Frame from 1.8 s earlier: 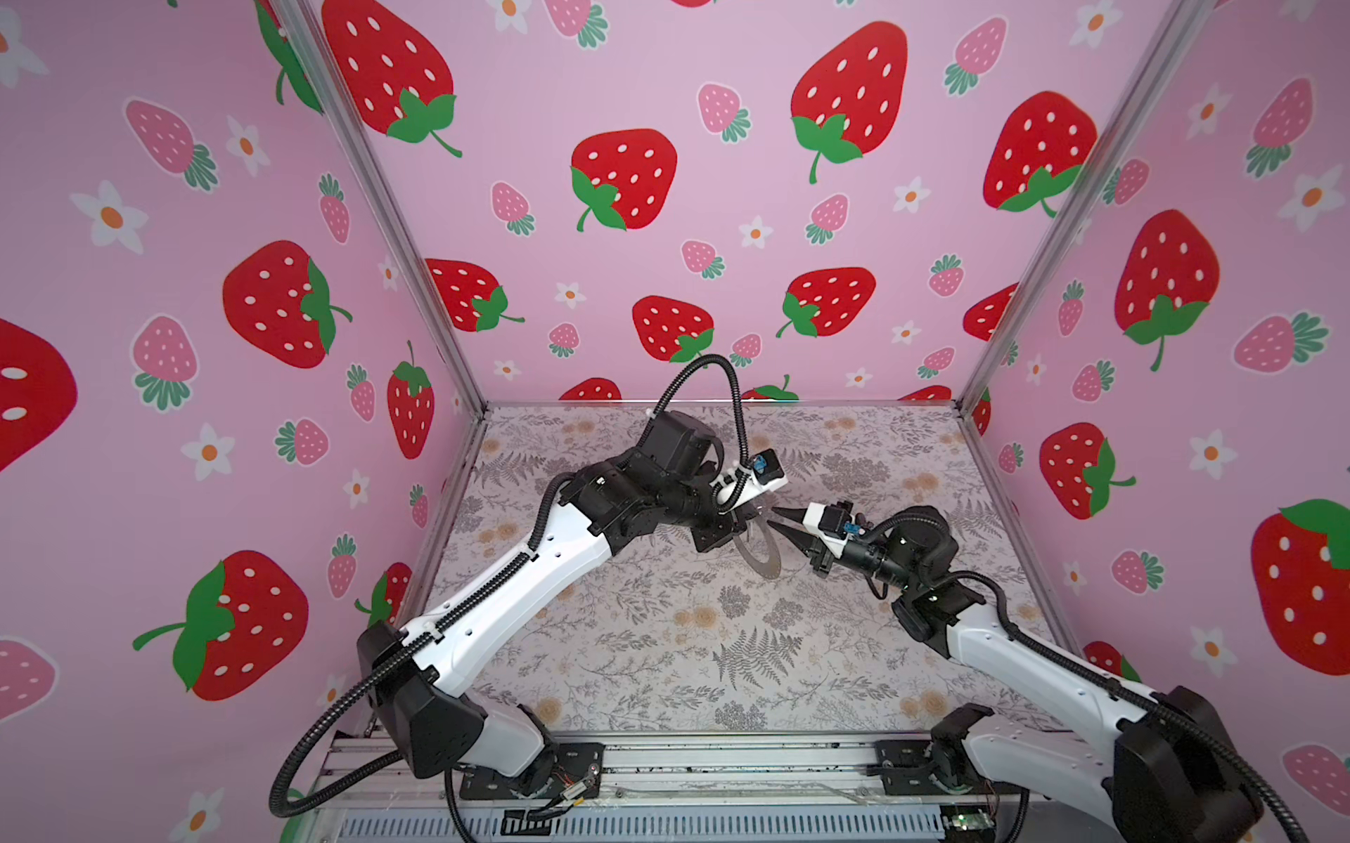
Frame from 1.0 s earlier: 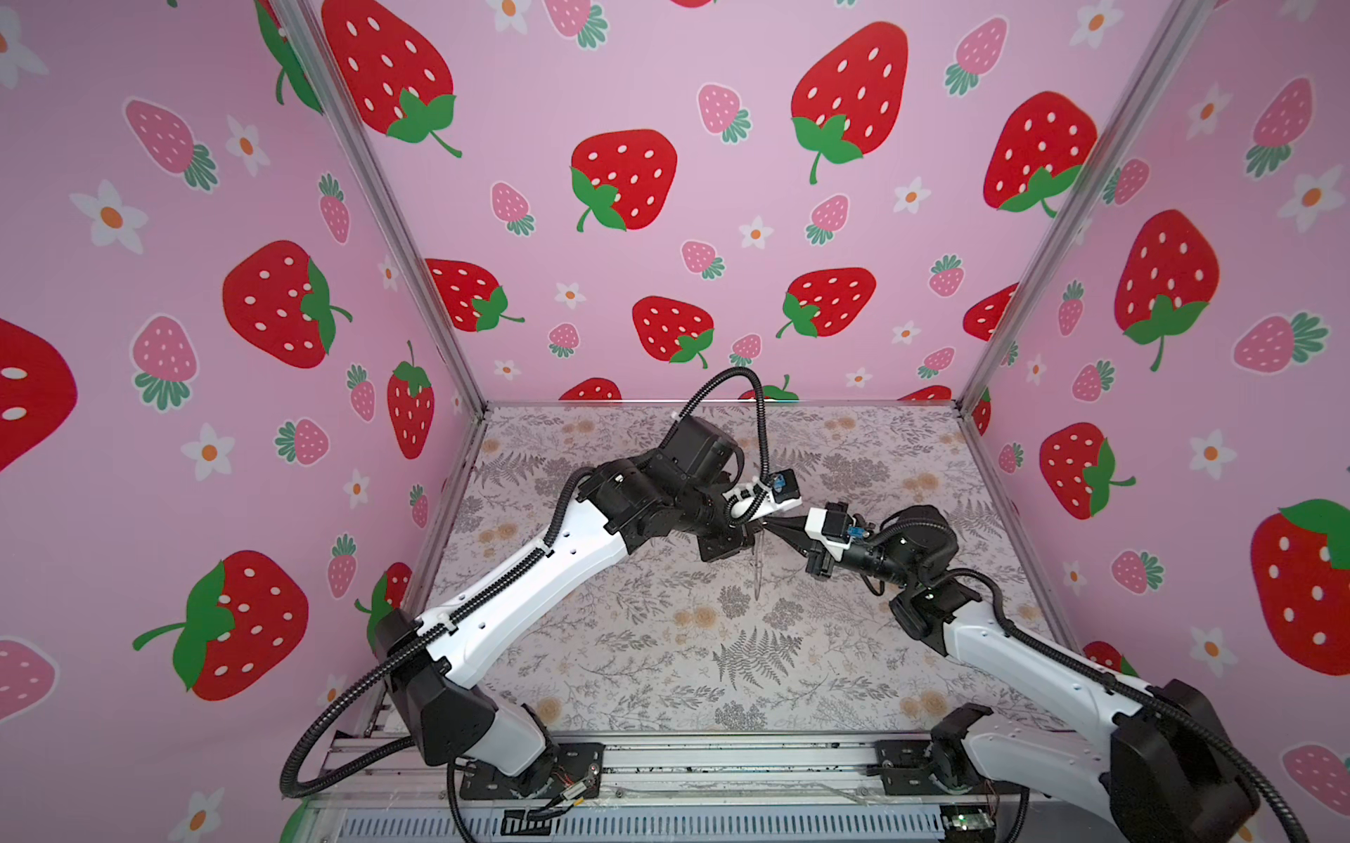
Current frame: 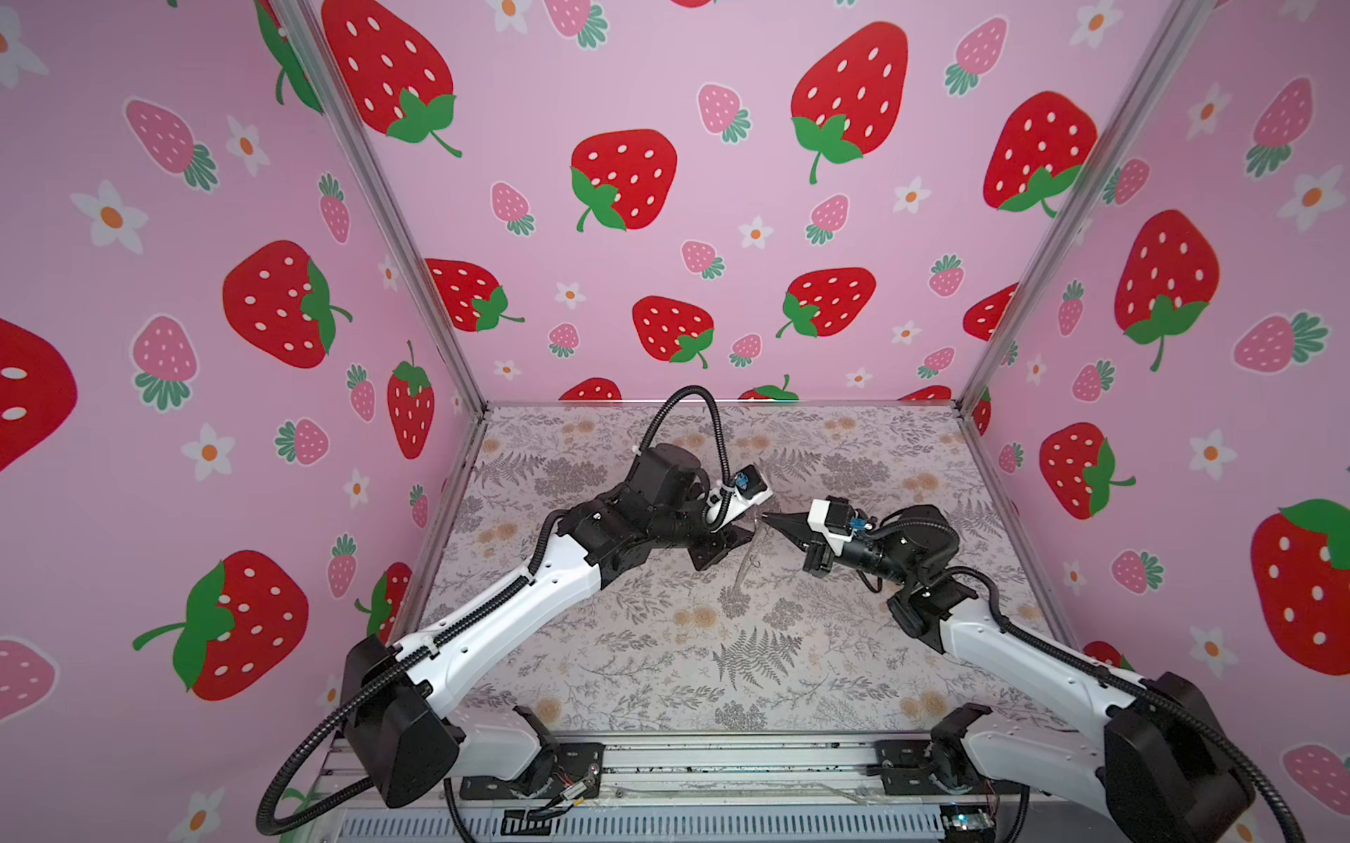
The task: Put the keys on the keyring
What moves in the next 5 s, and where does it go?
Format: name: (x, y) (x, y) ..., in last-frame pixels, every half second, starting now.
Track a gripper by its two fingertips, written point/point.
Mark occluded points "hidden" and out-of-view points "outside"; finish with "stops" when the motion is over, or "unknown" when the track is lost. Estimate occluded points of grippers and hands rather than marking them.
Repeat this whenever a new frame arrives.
robot's left gripper: (744, 517)/(753, 536) (756, 514)/(766, 532) (762, 509)/(763, 510) (766, 502)/(768, 504) (724, 482)/(738, 500) (743, 503)/(751, 521) (749, 512)/(755, 526) (752, 522)/(753, 522) (749, 510)/(749, 510) (746, 519)/(746, 520) (747, 521)/(747, 521)
robot's right gripper: (764, 515)/(764, 514) (766, 505)/(766, 504) (770, 492)/(770, 491) (775, 480)/(776, 480) (765, 492)/(765, 491) (758, 507)/(759, 507) (757, 513)/(757, 513) (756, 522)/(760, 508) (764, 502)/(770, 488) (757, 511)/(761, 500) (755, 509)/(756, 506)

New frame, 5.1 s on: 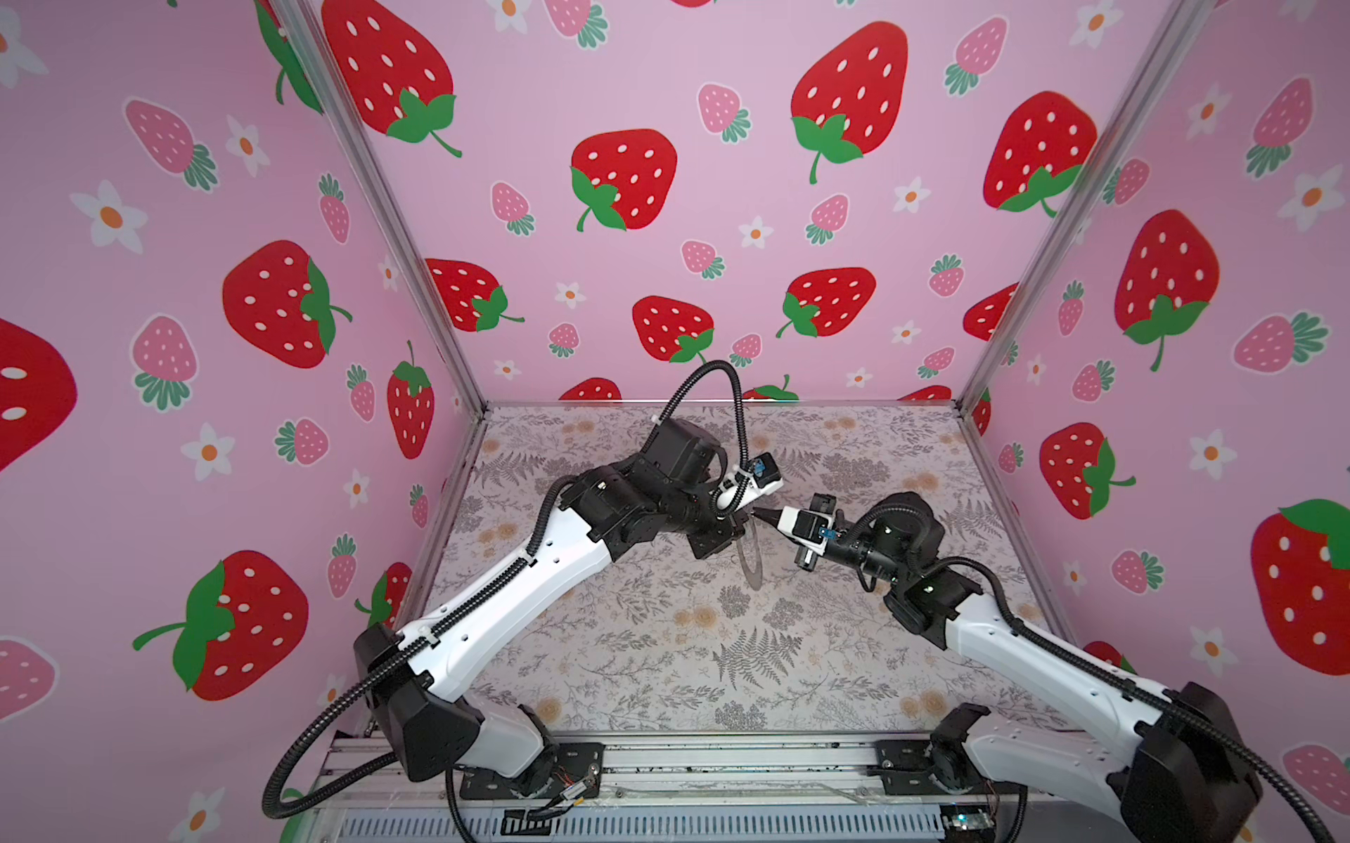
large flat metal keyring: (749, 552) (745, 548) (751, 544) (757, 538) (764, 530) (770, 523) (774, 518) (756, 527) (760, 536) (773, 545) (753, 542)
robot's left gripper: (746, 520)/(746, 520) (744, 505)/(750, 520) (736, 512)/(747, 531) (752, 507)/(762, 523) (758, 506)/(760, 509) (764, 504)/(766, 505) (753, 486)/(766, 504) (751, 486)/(760, 503) (759, 498)/(764, 510) stops
robot's right gripper: (755, 509)/(755, 507) (755, 507)/(756, 507) (757, 503)/(757, 502) (760, 496)/(761, 495) (767, 486)/(767, 486) (773, 480)/(774, 479) (783, 475)/(783, 475) (775, 493)/(775, 492) (770, 504)/(771, 503) (769, 507)/(770, 506) (769, 503)/(777, 486)

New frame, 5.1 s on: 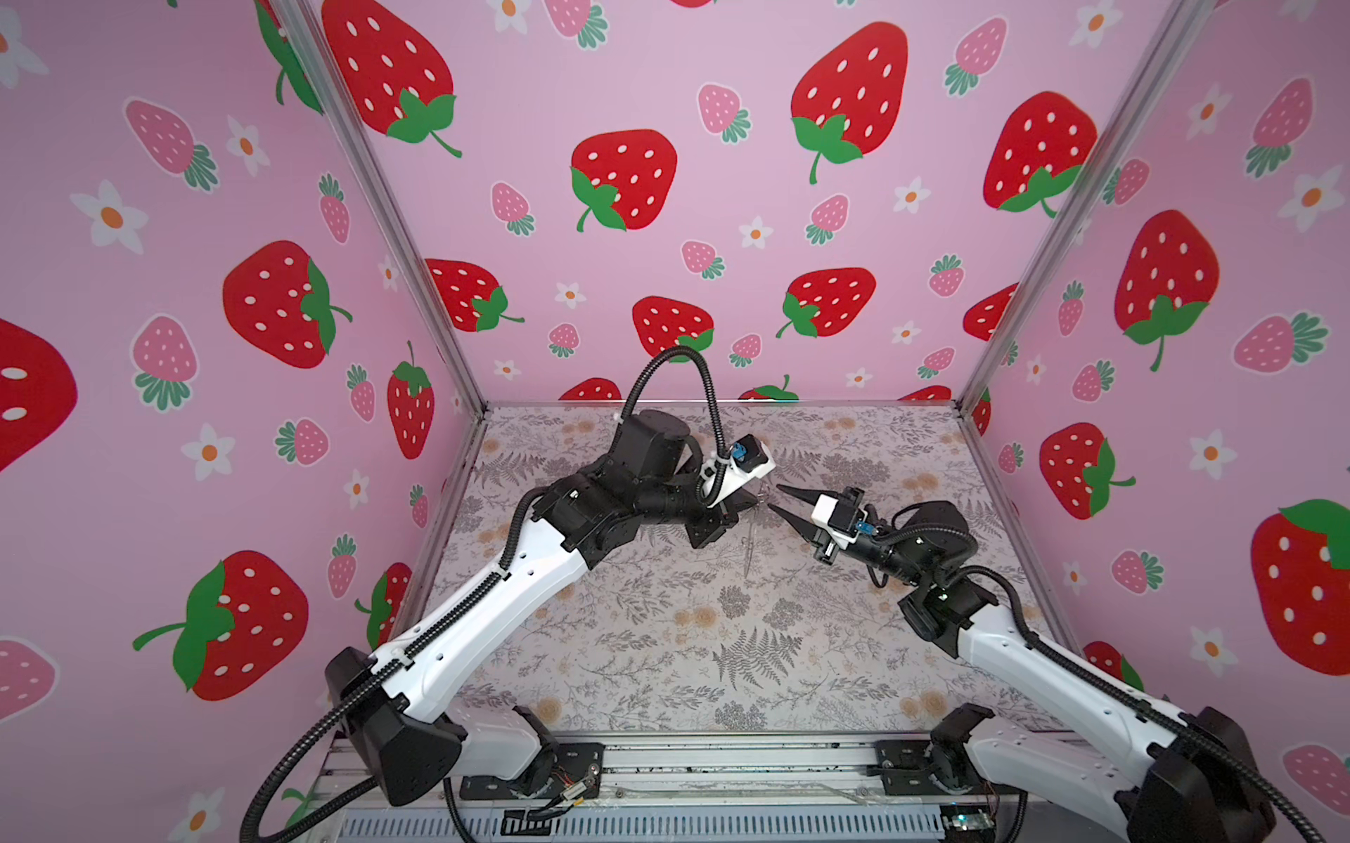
robot's left gripper: (755, 501)/(755, 501) (750, 506)/(750, 506) (752, 511)/(752, 511) (749, 510)/(749, 510) (720, 491)/(732, 511) (732, 503)/(747, 526) (738, 496)/(754, 520) (744, 510)/(755, 531) (745, 512)/(753, 536) (741, 514)/(747, 537) (750, 533)/(753, 548)
robot's right gripper: (769, 503)/(777, 486) (766, 502)/(771, 492) (761, 502)/(765, 493) (758, 499)/(758, 497) (758, 500)/(758, 500) (757, 499)/(757, 498) (757, 498)/(757, 498) (760, 502)/(760, 501) (767, 507)/(767, 507) (761, 522)/(761, 521) (761, 522)/(761, 522)

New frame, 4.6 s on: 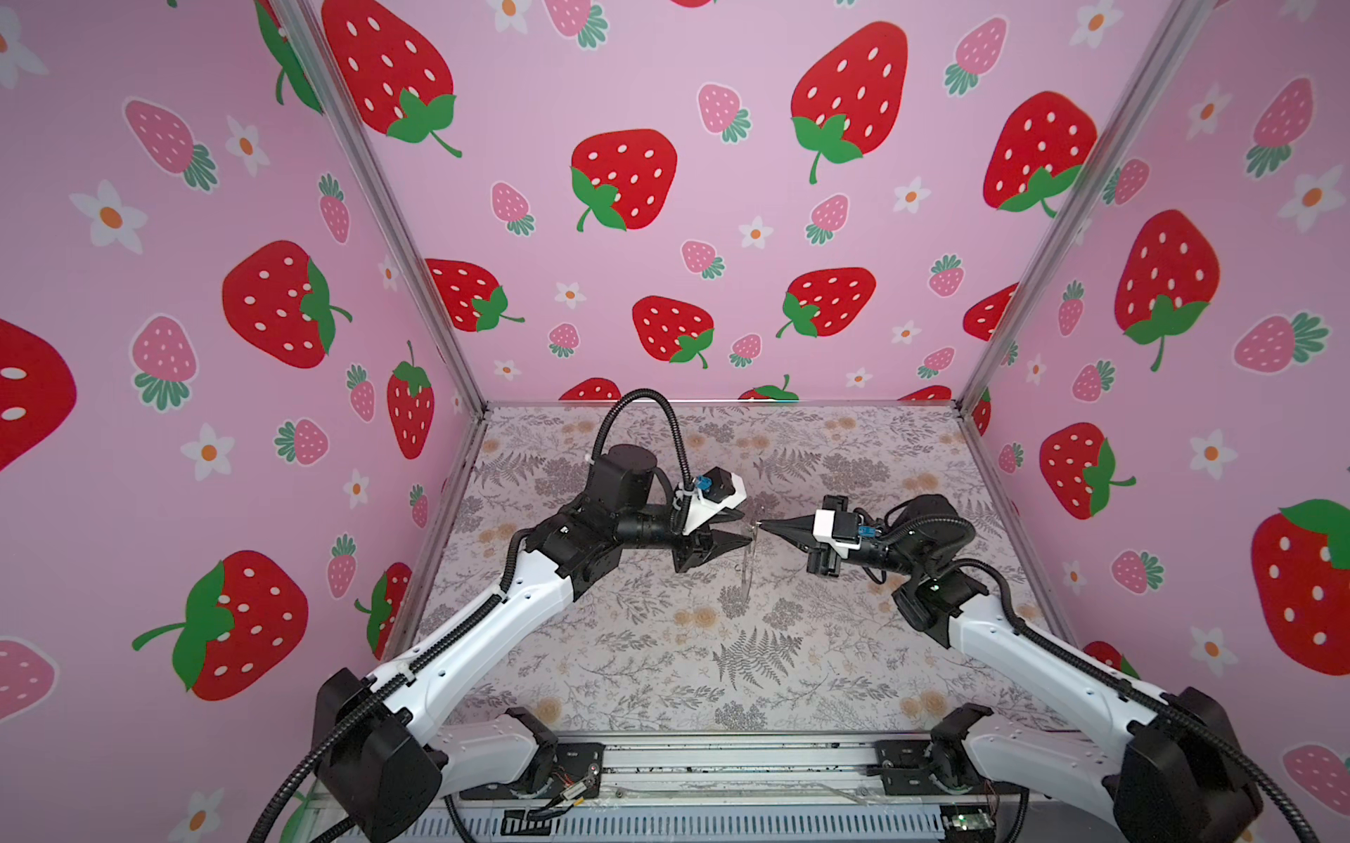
large flat metal keyring: (749, 563) (752, 562) (754, 561) (763, 550) (755, 544) (742, 542) (746, 544) (781, 545) (785, 560) (741, 582) (727, 586)
robot's left gripper: (743, 517)/(749, 540) (750, 533)/(753, 548) (753, 531)/(755, 543) (756, 533)/(757, 536) (760, 520)/(761, 522) (741, 510)/(742, 512) (741, 513)/(742, 515) (773, 519)/(774, 521) (774, 547)/(774, 549) (694, 576)/(695, 577) (655, 583)/(664, 593)
robot's right gripper: (761, 522)/(761, 522) (761, 523)/(761, 522) (760, 523)/(760, 522) (762, 513)/(762, 512) (767, 501)/(767, 500) (762, 509)/(762, 508) (757, 514)/(757, 513) (834, 477)/(859, 464) (863, 478)/(891, 472) (846, 490)/(872, 482) (817, 513)/(839, 505)

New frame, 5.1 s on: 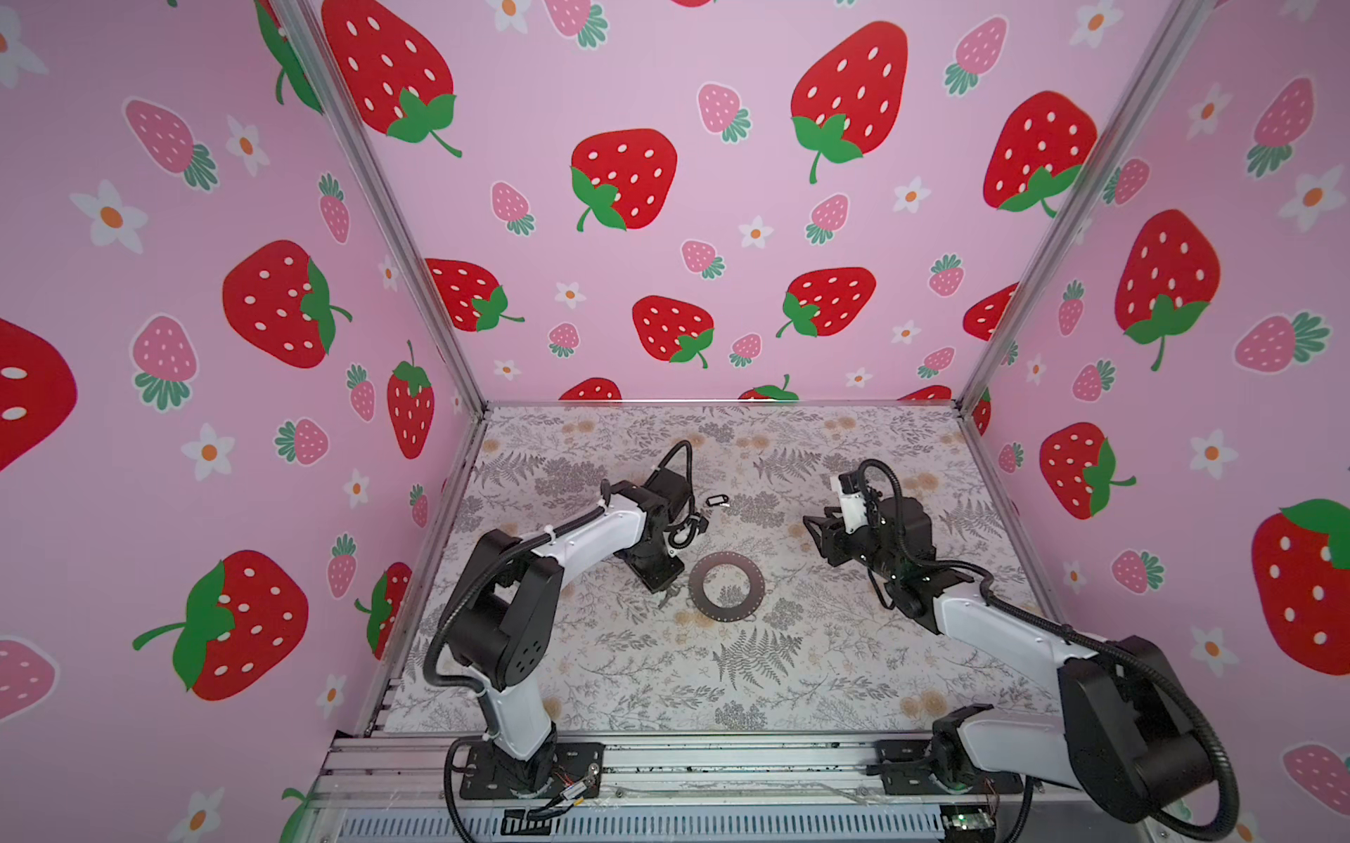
large flat metal keyring: (726, 586) (726, 586) (724, 586) (723, 586) (722, 586) (721, 586) (720, 586) (719, 586) (712, 580) (714, 569) (726, 552)
small key with pale green head: (669, 594) (669, 594) (669, 594) (669, 594) (669, 594) (669, 594) (669, 594) (669, 594) (667, 592) (686, 596) (734, 596)
robot's left gripper: (652, 574)/(665, 588) (688, 506)/(701, 521) (700, 496)/(713, 511) (700, 502)/(713, 516) (695, 502)/(707, 518) (680, 487)/(693, 503) (680, 487)/(693, 503) (681, 488)/(695, 504) (682, 490)/(694, 506) (694, 493)/(702, 510) (703, 513)/(706, 530)
robot's right gripper: (804, 519)/(823, 512) (770, 566)/(784, 563) (753, 605)/(769, 605) (740, 581)/(755, 578) (745, 609)/(753, 595) (745, 629)/(749, 613) (749, 618)/(751, 609) (749, 616)/(749, 615) (740, 602)/(740, 602) (736, 559)/(736, 559) (738, 536)/(738, 536)

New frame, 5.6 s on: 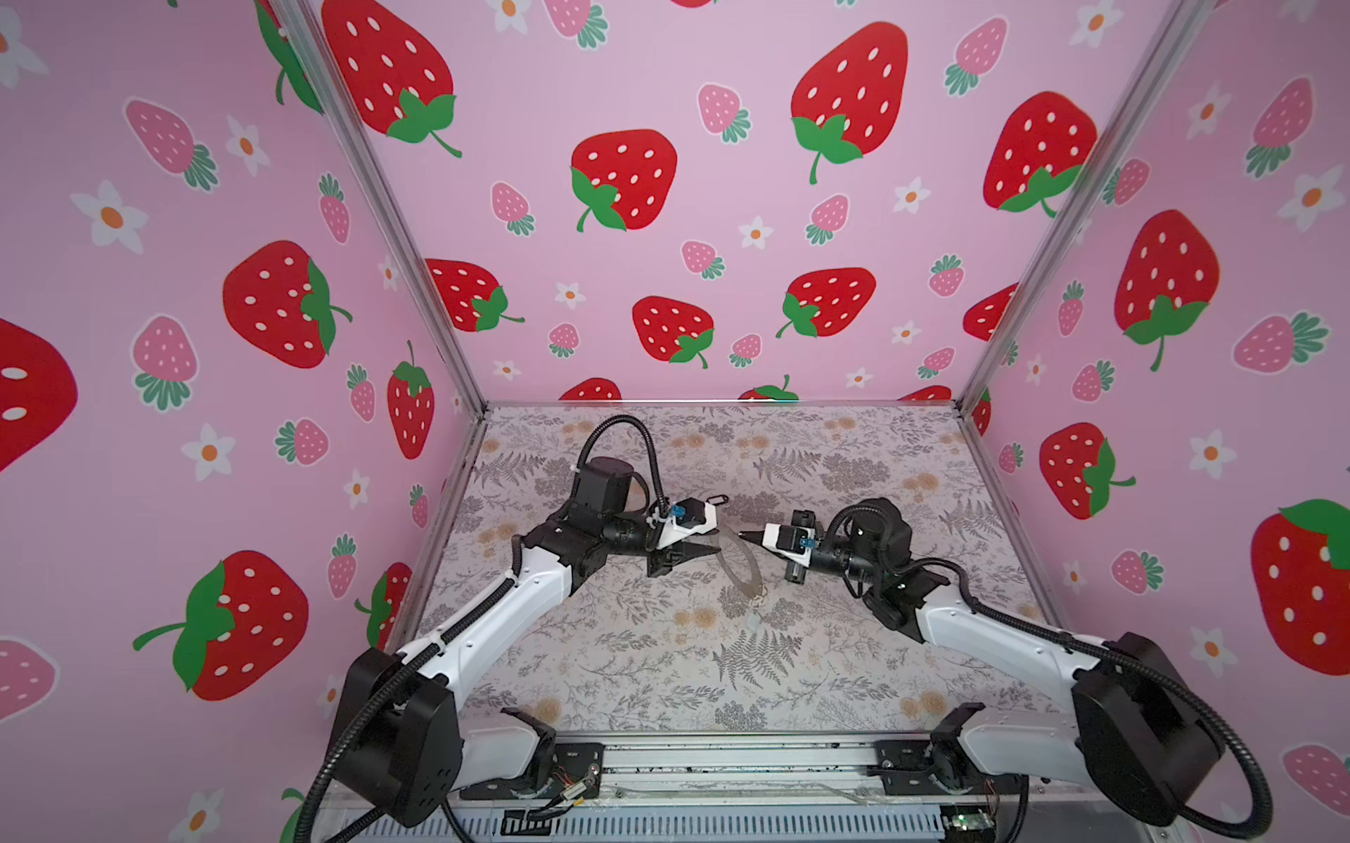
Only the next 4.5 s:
large flat metal keyring: (738, 561) (730, 563) (728, 559) (730, 548) (732, 535) stops
small key with pale green head: (755, 607) (742, 607) (742, 603) (744, 596) (746, 589) (745, 580) (749, 585) (730, 582) (722, 582) (732, 588)
robot's left gripper: (717, 533)/(718, 549) (728, 525)/(729, 540) (733, 527)/(734, 538) (736, 531)/(736, 532) (729, 492)/(729, 492) (736, 484)/(736, 484) (743, 488)/(743, 488) (743, 487)/(743, 487) (742, 487)/(743, 496) (735, 491)/(737, 509)
robot's right gripper: (742, 534)/(742, 533) (741, 534)/(741, 533) (739, 534)/(739, 533) (739, 536)/(740, 529) (754, 519)/(760, 501) (747, 507)/(753, 490) (746, 492)/(749, 482) (744, 493)/(746, 486) stops

